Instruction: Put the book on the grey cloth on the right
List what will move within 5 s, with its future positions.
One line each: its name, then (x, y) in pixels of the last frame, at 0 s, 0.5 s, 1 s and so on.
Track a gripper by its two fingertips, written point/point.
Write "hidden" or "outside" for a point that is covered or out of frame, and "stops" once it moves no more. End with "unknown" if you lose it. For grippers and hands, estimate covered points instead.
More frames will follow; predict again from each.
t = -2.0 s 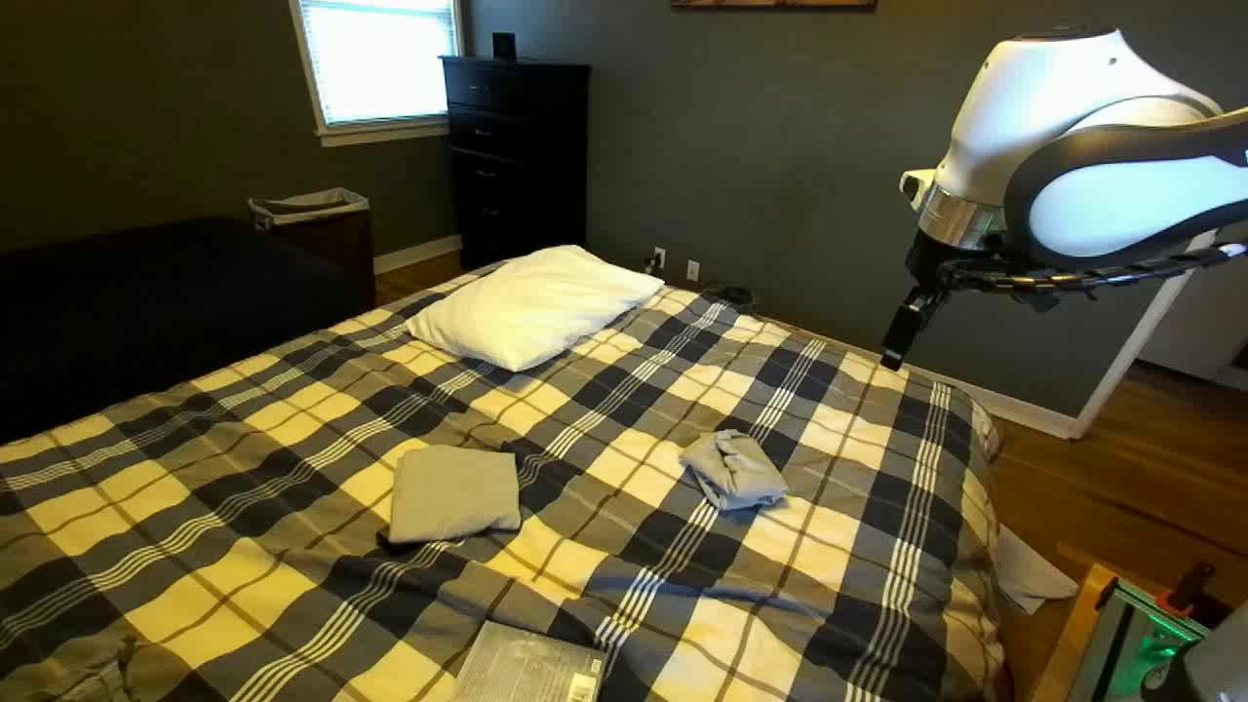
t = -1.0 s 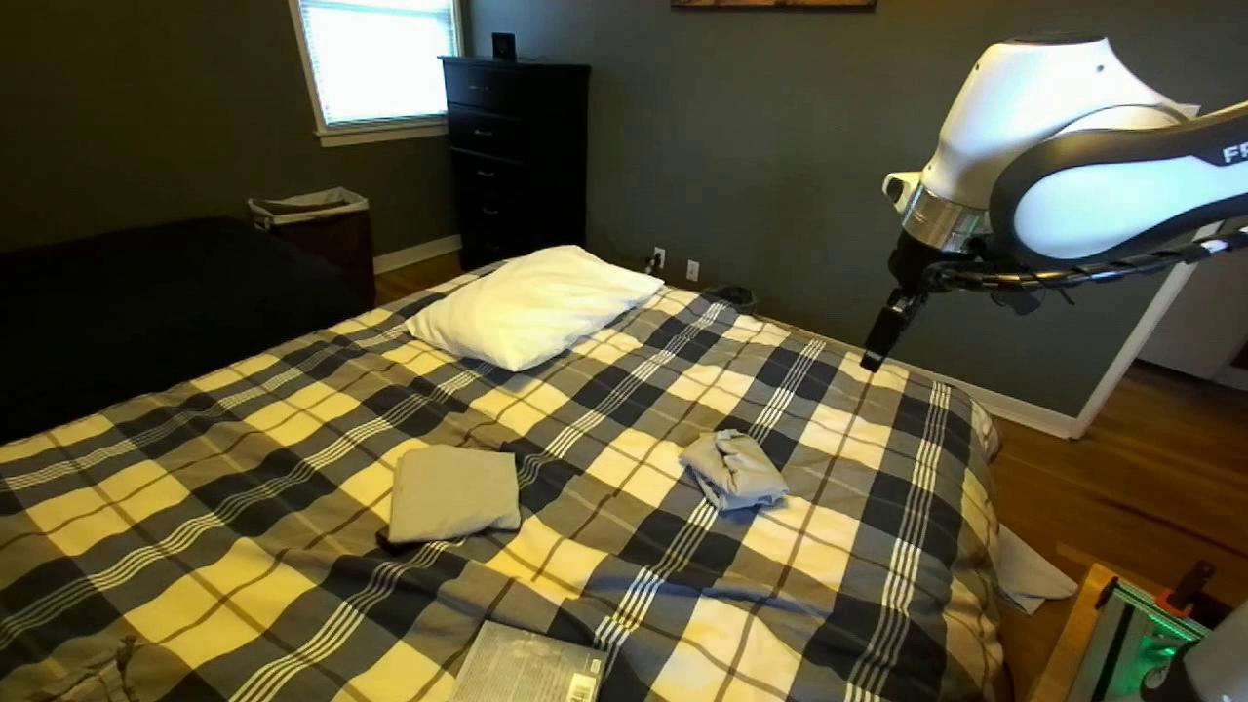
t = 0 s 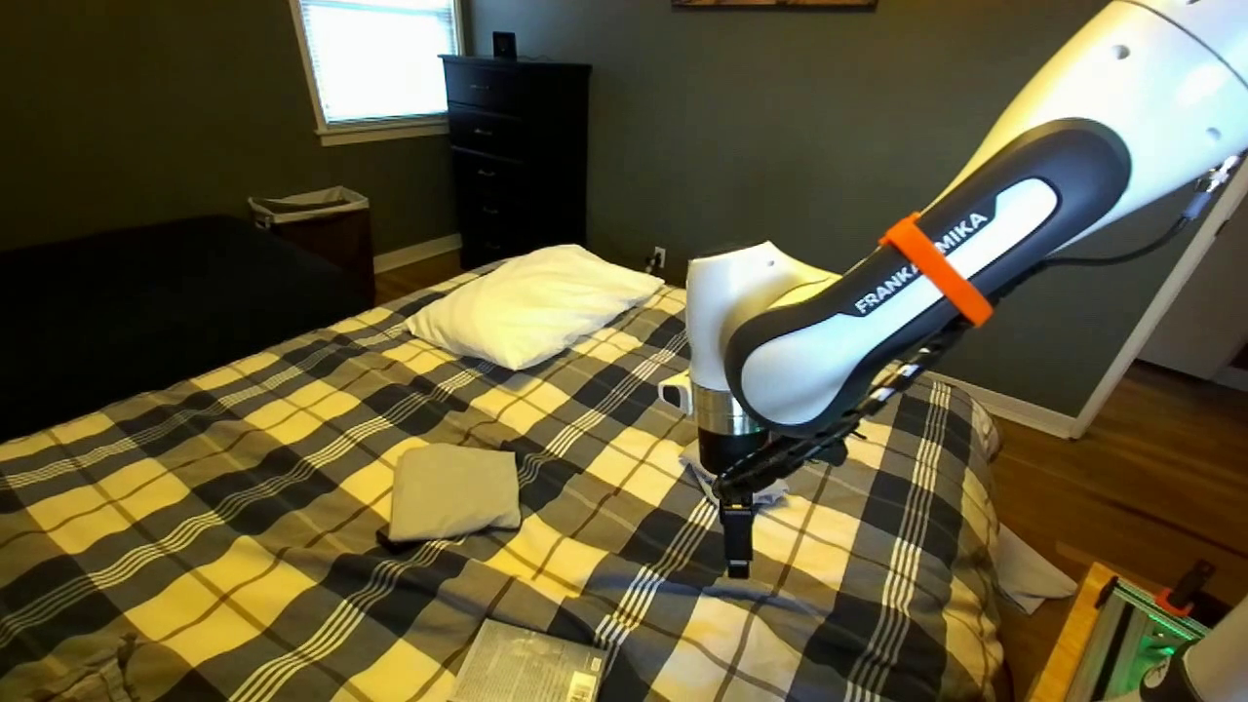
gripper: (734, 521)/(739, 573) (711, 525)/(716, 576) (629, 561)/(634, 609) (615, 594)/(621, 638) (572, 612)/(564, 660) (550, 634)/(521, 680) (551, 641)/(514, 684) (555, 651)/(520, 696) (556, 668)/outside (544, 685)/(538, 699) (539, 673)/(534, 685)

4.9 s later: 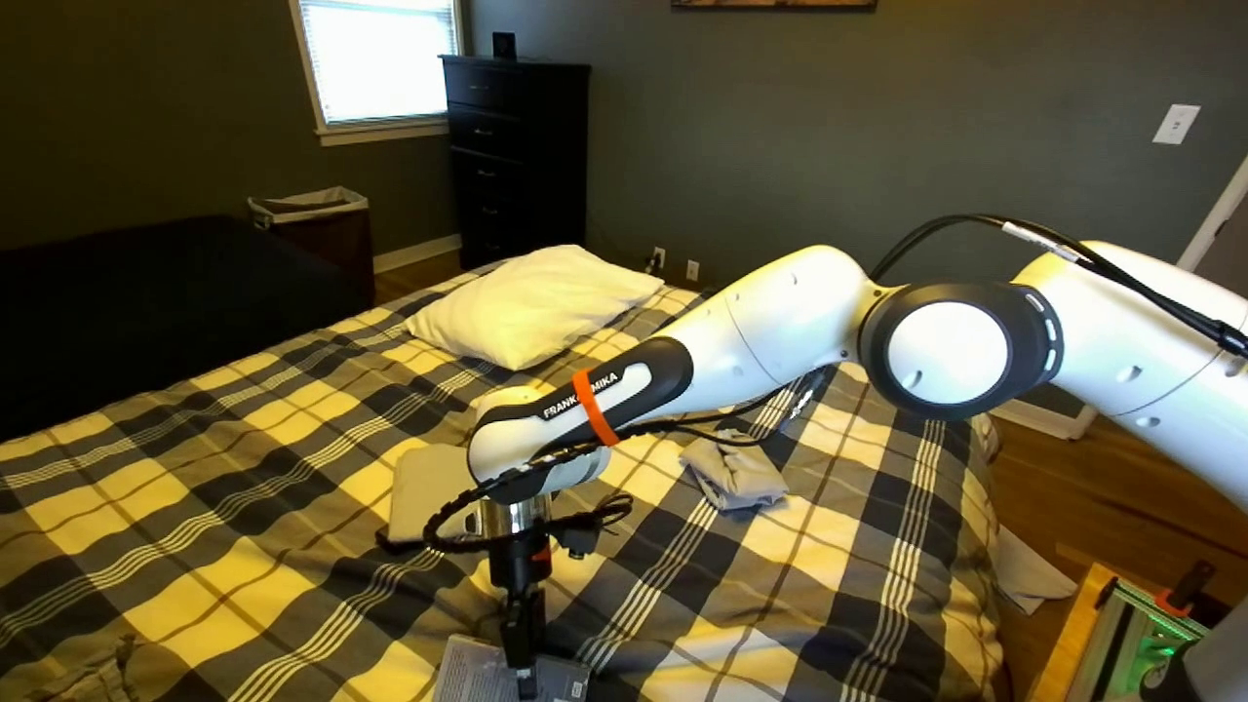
grey book with barcode: (509, 686) (514, 657) (519, 660) (526, 661) stops
gripper: (536, 682)/(532, 694) (541, 642)/(533, 655) (546, 627)/(537, 642) (540, 629)/(533, 645) (547, 629)/(543, 638) (568, 593)/(545, 630) (573, 591)/(540, 635) (545, 632)/(507, 689) (555, 606)/(513, 656) (569, 604)/(527, 648) (571, 607)/(529, 646)

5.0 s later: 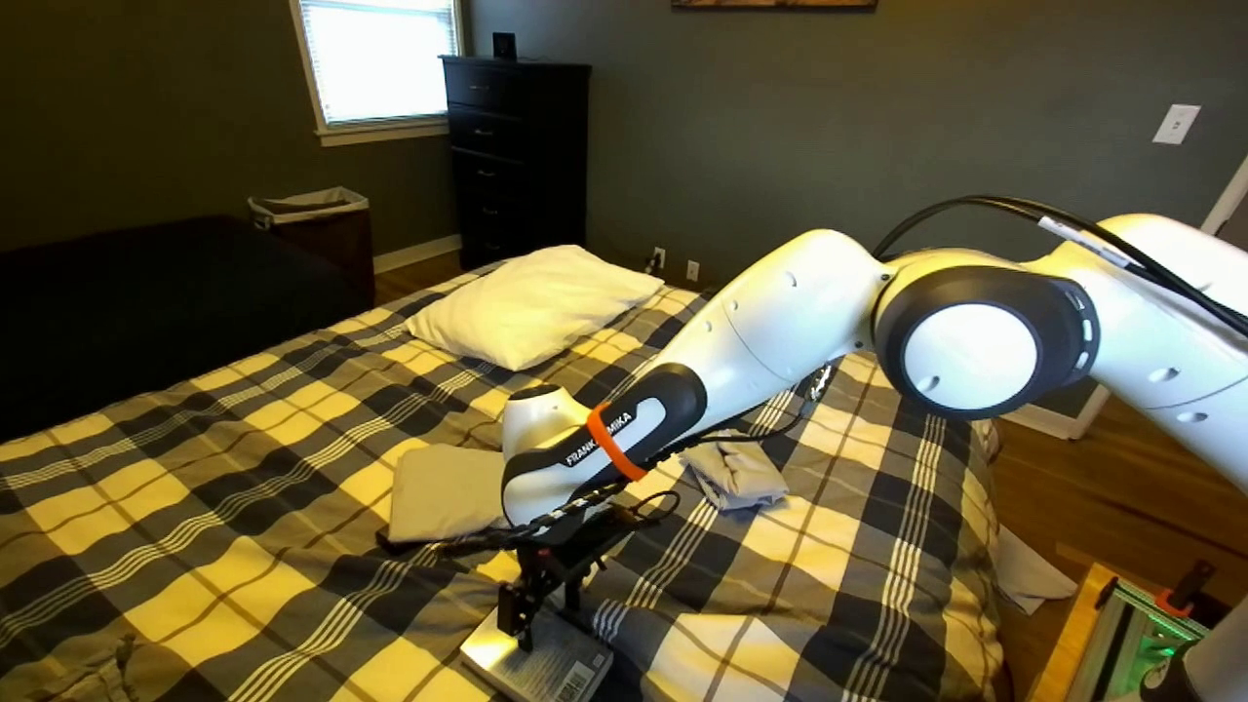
grey book with barcode: (534, 657) (534, 657) (534, 657) (534, 657) (534, 657) (534, 657) (534, 658) (533, 658) (533, 659) (522, 667) (507, 677)
gripper: (571, 607)/(529, 646) (549, 603)/(505, 642) (552, 589)/(509, 629) (574, 584)/(538, 619) (576, 613)/(541, 652) (576, 627)/(539, 669) (575, 621)/(537, 663) (572, 625)/(534, 667) (571, 642)/(535, 683) (550, 652)/(527, 693) (521, 662)/(511, 699)

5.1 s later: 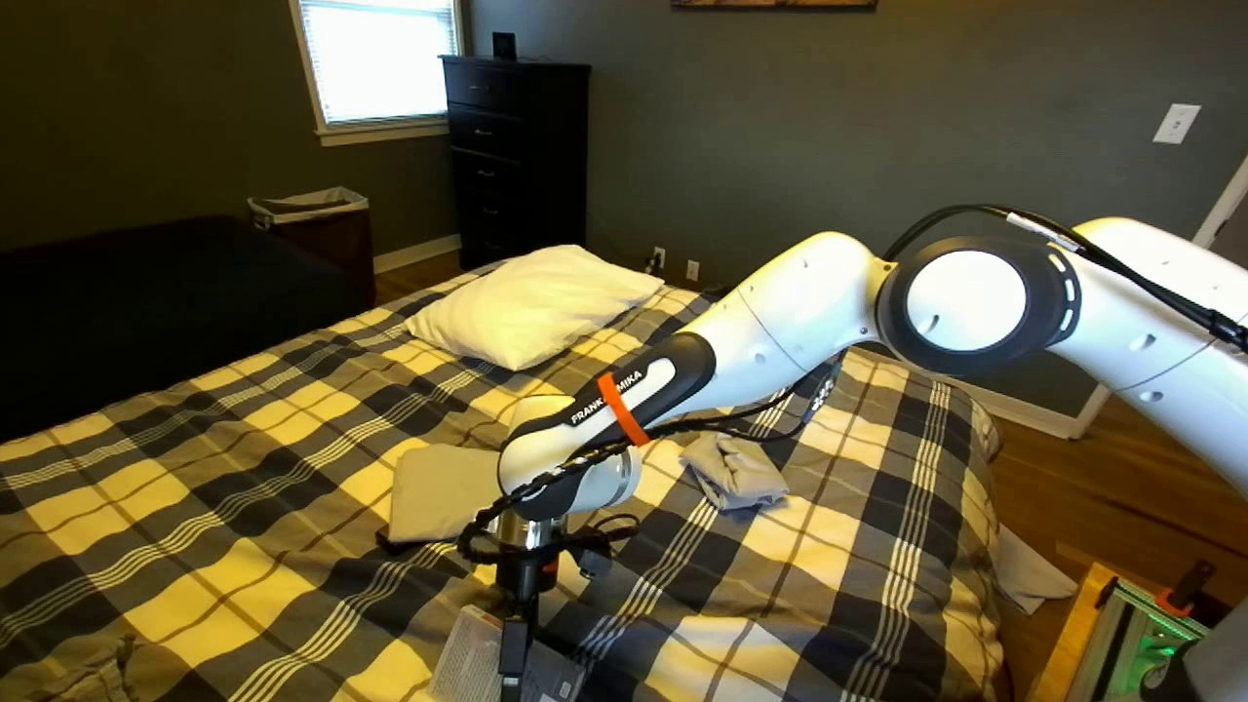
grey book with barcode: (505, 679) (498, 688) (520, 611) (545, 527) (578, 461) (633, 440) (678, 425) (697, 422) (716, 429) (724, 432) (731, 441)
gripper: (520, 666)/(512, 700) (514, 695)/outside (502, 658)/(495, 678) (498, 556)/(488, 577) (599, 462)/(586, 473) (620, 461)/(606, 468) (698, 435)/(683, 434) (718, 431)/(705, 427) (720, 435)/(707, 431) (726, 444)/(715, 439) (734, 453)/(724, 448)

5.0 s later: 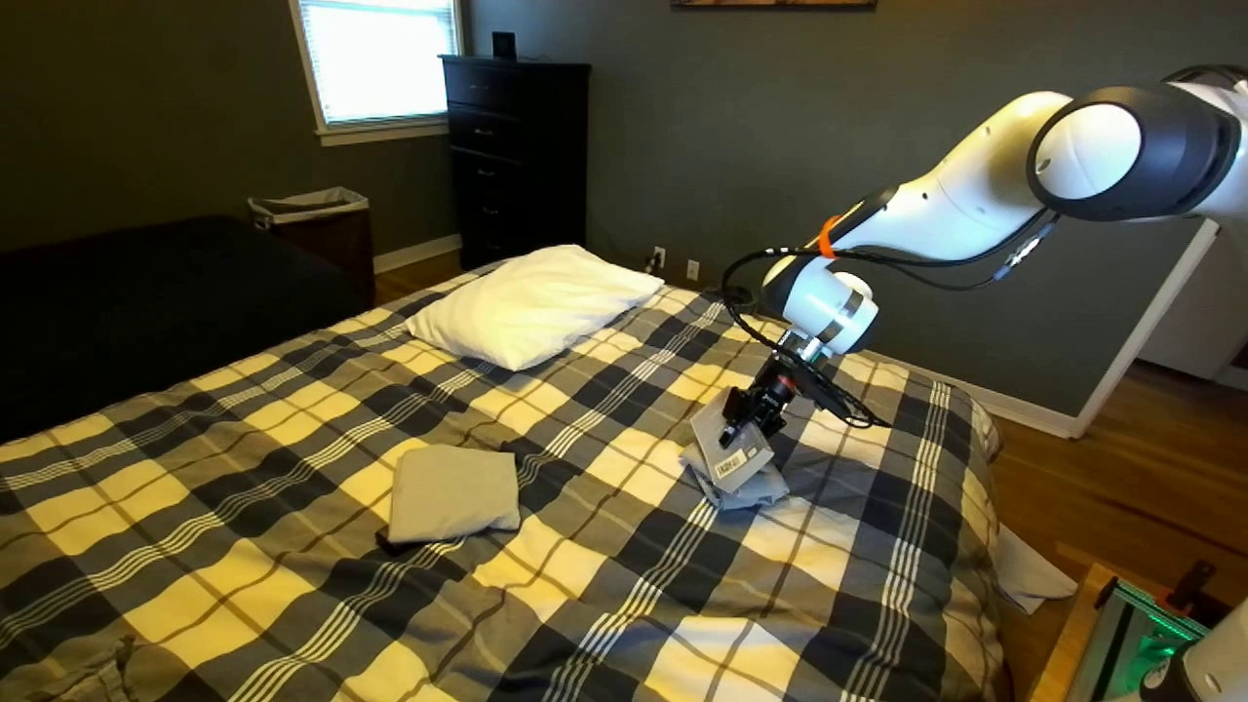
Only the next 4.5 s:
grey book with barcode: (731, 441) (735, 462) (737, 468) stops
gripper: (734, 453)/(724, 448) (744, 462)/(730, 454) (764, 443)/(728, 428) (777, 423)/(735, 417) (813, 398)/(764, 408) (773, 423)/(725, 436) (759, 446)/(711, 452) (746, 452)/(699, 456) (750, 458)/(704, 460) (756, 458)/(712, 460)

